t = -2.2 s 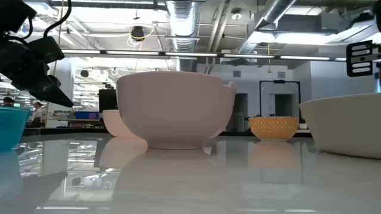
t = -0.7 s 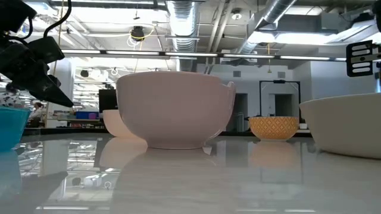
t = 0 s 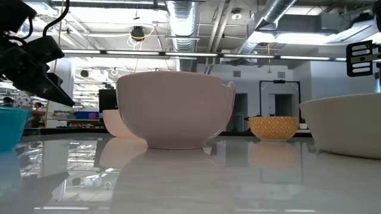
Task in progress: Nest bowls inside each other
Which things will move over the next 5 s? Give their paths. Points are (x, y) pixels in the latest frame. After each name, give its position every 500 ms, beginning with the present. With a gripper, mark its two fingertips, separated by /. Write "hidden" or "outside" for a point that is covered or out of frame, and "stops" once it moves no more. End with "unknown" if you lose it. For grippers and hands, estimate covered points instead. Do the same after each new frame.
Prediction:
light peach bowl: (129, 124) (129, 124) (129, 124) (129, 124) (129, 124) (129, 124) (129, 124) (129, 124) (129, 124) (130, 123) (133, 116)
robot's left gripper: (72, 103)/(65, 99) (85, 88)/(92, 73) (85, 85)/(94, 69) (100, 45)/(103, 30) (101, 46)/(105, 43) (102, 55)/(102, 55) (100, 57)/(100, 57) stops
robot's right gripper: outside outside (303, 48)/(301, 47) (288, 19)/(288, 21) (279, 33)/(279, 36) (228, 20)/(229, 21) (178, 48)/(179, 49) (157, 70)/(166, 74) (157, 110)/(171, 112) (155, 115)/(168, 119) (163, 119)/(164, 120)

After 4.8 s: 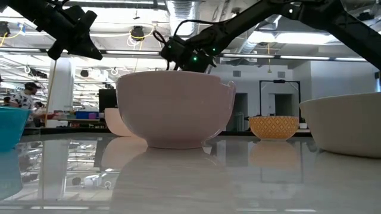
light peach bowl: (131, 122) (137, 107) (158, 65) (176, 17) (171, 23) (167, 29) (169, 50) (175, 81) (176, 106) stops
robot's right gripper: (160, 119)/(167, 121) (164, 110)/(165, 110) (175, 73)/(175, 73) (188, 37)/(188, 38) (194, 8)/(195, 9) (198, 36)/(199, 38) (194, 85)/(195, 85) (204, 91)/(205, 92) (203, 92)/(209, 95) (186, 59)/(199, 70) (198, 82)/(198, 83)

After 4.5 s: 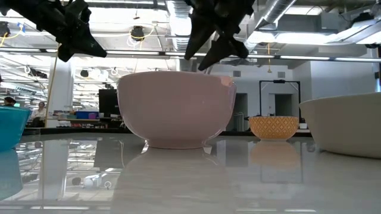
shallow beige bowl: (366, 125) (366, 125) (366, 125) (366, 125) (366, 125) (366, 125) (363, 125) (338, 119) (268, 92) (198, 65) (172, 63)
robot's left gripper: (106, 56)/(106, 56) (106, 57)/(106, 57) (106, 57)/(106, 57) (106, 56)/(106, 56) (106, 54)/(106, 54) (106, 56)/(106, 56) (106, 57)/(106, 57) (103, 60)/(103, 60) (97, 73)/(97, 73) (98, 69)/(98, 69) (96, 67)/(96, 67)
robot's right gripper: (186, 59)/(199, 70) (198, 82)/(198, 83) (206, 87)/(206, 87) (223, 52)/(224, 53) (352, 49)/(357, 51) outside (372, 125)/(378, 130) (361, 126)/(362, 126) (284, 52)/(285, 53) (199, 57)/(200, 58) (196, 75)/(196, 76)

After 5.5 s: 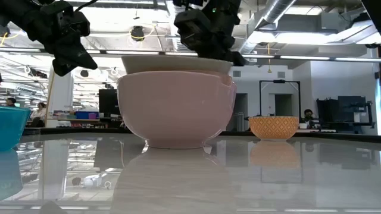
shallow beige bowl: (177, 77) (175, 83) (176, 90) (176, 93) (176, 93) (177, 89) stops
robot's left gripper: (96, 67)/(96, 67) (96, 67)/(96, 67) (96, 67)/(96, 67) (96, 67)/(96, 67) (96, 67)/(96, 67) (96, 67)/(96, 67) (96, 67)/(96, 67) (90, 71)/(90, 71) (57, 57)/(57, 57) (20, 78)/(20, 78) (61, 84)/(55, 80)
robot's right gripper: (202, 85)/(203, 85) (200, 83)/(203, 85) (193, 72)/(203, 79) (185, 27)/(193, 42) (195, 76)/(195, 76) (197, 82)/(197, 83) (214, 82)/(214, 82) (216, 76)/(217, 77) outside (127, 6)/(128, 8) (221, 67)/(221, 67)

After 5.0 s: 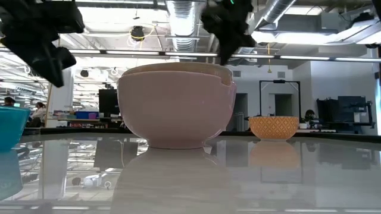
orange patterned bowl: (273, 128) (273, 128) (273, 128) (273, 128) (271, 123) (240, 70) (202, 22) (176, 28) (171, 40) (168, 51) hidden
robot's left gripper: (61, 84)/(55, 80) (87, 67)/(85, 60) (90, 66)/(89, 58) (90, 66)/(89, 58) (91, 66)/(91, 58) (93, 65)/(91, 59) (97, 63)/(95, 59) (102, 50)/(103, 47) stops
robot's right gripper: (221, 67)/(221, 67) (266, 101)/(267, 102) (274, 113)/(281, 114) (282, 128)/(288, 128) (282, 129)/(283, 129) (249, 79)/(250, 79) (214, 42)/(215, 43) (193, 51)/(195, 53) (192, 59)/(194, 61) (193, 78)/(195, 80) (198, 99)/(201, 100)

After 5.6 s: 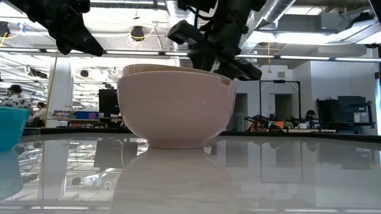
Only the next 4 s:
large pink notched bowl: (176, 110) (176, 110) (176, 110) (176, 110) (176, 110) (178, 110) (183, 109) stops
shallow beige bowl: (176, 89) (176, 89) (176, 89) (176, 89) (176, 89) (178, 88) (185, 87) (185, 87) (186, 84)
robot's left gripper: (102, 53)/(102, 50) (102, 53)/(102, 50) (101, 49)/(101, 46) (93, 37)/(94, 33) (87, 46)/(89, 43) (87, 46)/(89, 43) (87, 47)/(88, 44) (85, 51)/(86, 47) (84, 51)/(85, 47)
robot's right gripper: (195, 97)/(206, 103) (175, 37)/(186, 50) outside/(108, 9) (53, 50)/(64, 60) (18, 77)/(33, 87) (17, 84)/(31, 94) (21, 128)/(36, 135) (30, 131)/(40, 135) (52, 91)/(58, 96)

